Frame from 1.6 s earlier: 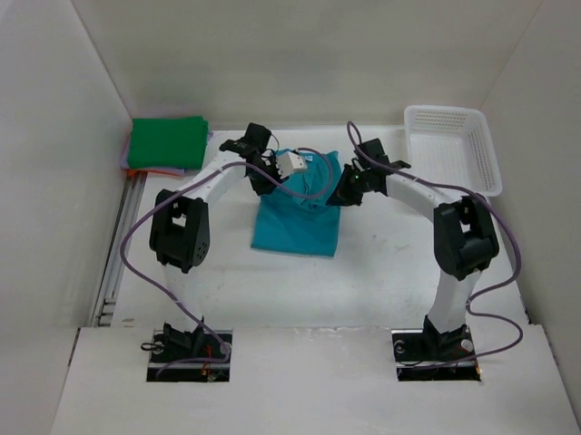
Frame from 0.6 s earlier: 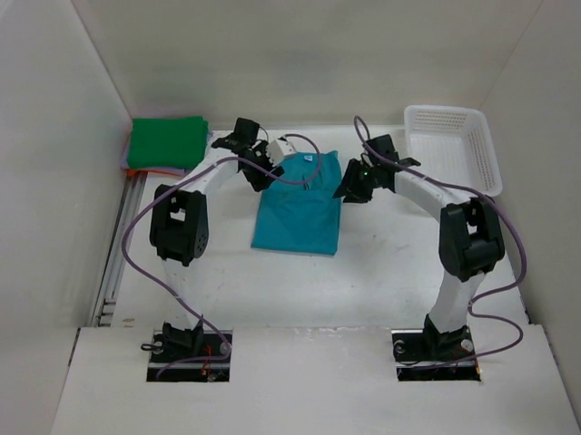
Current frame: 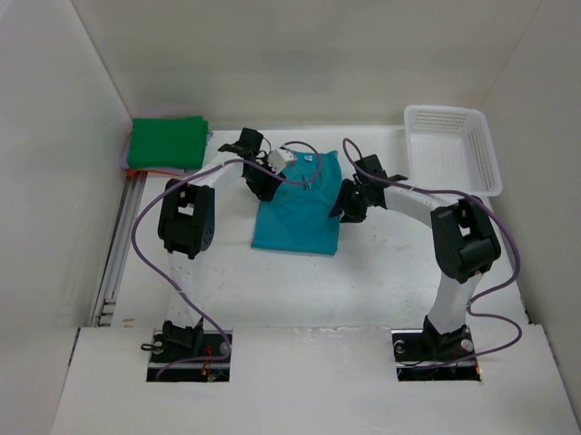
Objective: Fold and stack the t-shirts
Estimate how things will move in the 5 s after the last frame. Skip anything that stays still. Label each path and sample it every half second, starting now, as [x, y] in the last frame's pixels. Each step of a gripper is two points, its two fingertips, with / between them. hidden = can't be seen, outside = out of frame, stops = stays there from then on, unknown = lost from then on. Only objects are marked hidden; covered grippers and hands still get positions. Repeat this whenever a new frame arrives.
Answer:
teal t-shirt: [300, 205] [300, 204] [300, 203] [300, 203] [300, 203] [300, 203] [296, 247] [296, 272] [299, 260] [301, 248] [302, 245]
robot's left gripper: [266, 191]/[272, 199] [266, 190]/[268, 193] [258, 178]/[269, 189] [253, 220]/[258, 239] [254, 233]/[257, 251] [259, 238]/[260, 241] [248, 275]/[248, 279] [248, 275]/[248, 278] [260, 234]/[262, 236] [264, 219]/[266, 223] [254, 182]/[263, 192]
robot's right gripper: [330, 216]/[340, 220] [335, 226]/[335, 226] [331, 218]/[341, 223] [330, 244]/[343, 251] [320, 250]/[331, 257] [326, 255]/[326, 255] [319, 286]/[319, 286] [332, 297]/[332, 297] [342, 251]/[342, 251] [338, 232]/[341, 234] [341, 201]/[346, 205]

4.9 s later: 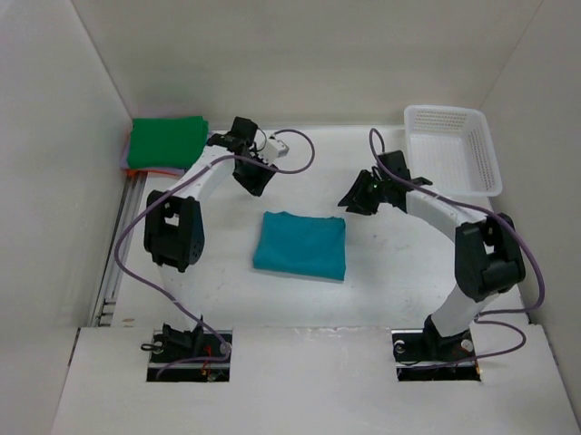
teal t-shirt: [301, 246] [302, 244] [302, 243] [302, 242] [302, 242] [302, 243] [301, 243] [302, 243] [306, 243] [292, 223] [256, 180]
robot's left gripper: [253, 186]/[262, 195] [271, 207]/[278, 214] [261, 205]/[268, 210] [252, 190]/[263, 199] [259, 253]/[267, 261] [254, 259]/[262, 266] [260, 234]/[272, 242] [260, 244]/[273, 246] [273, 251]/[282, 248] [262, 230]/[265, 230] [228, 170]/[230, 171]
robot's right gripper: [339, 204]/[345, 209] [338, 222]/[338, 222] [337, 226]/[337, 226] [333, 205]/[333, 205] [336, 260]/[336, 260] [337, 265]/[337, 265] [336, 242]/[348, 248] [334, 247]/[350, 255] [333, 245]/[348, 253] [345, 238]/[359, 247] [361, 234]/[374, 244]

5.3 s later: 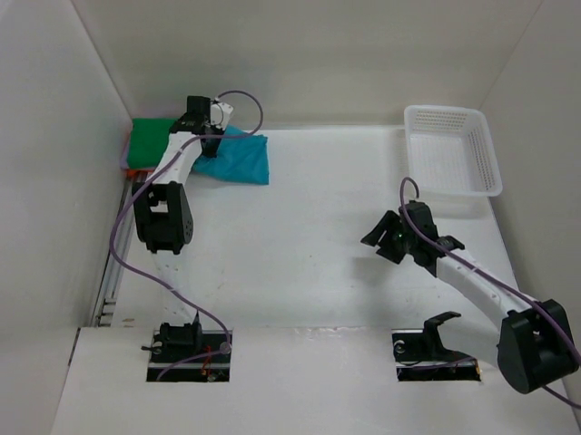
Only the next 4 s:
teal t-shirt: [232, 157] [215, 135] [194, 136] [180, 137] stops
robot's left gripper: [209, 152]/[212, 153] [187, 125]/[190, 126] [155, 127]/[158, 128] [147, 130]/[152, 132] [123, 125]/[138, 130] [211, 162]/[231, 174] [236, 256]/[250, 272] [232, 246]/[249, 259] [233, 245]/[249, 255]
robot's right gripper: [363, 240]/[376, 250] [366, 246]/[379, 256] [366, 247]/[380, 258] [362, 249]/[377, 259] [356, 251]/[371, 261] [368, 246]/[392, 259] [364, 264]/[391, 274] [366, 267]/[392, 279] [366, 268]/[392, 281]

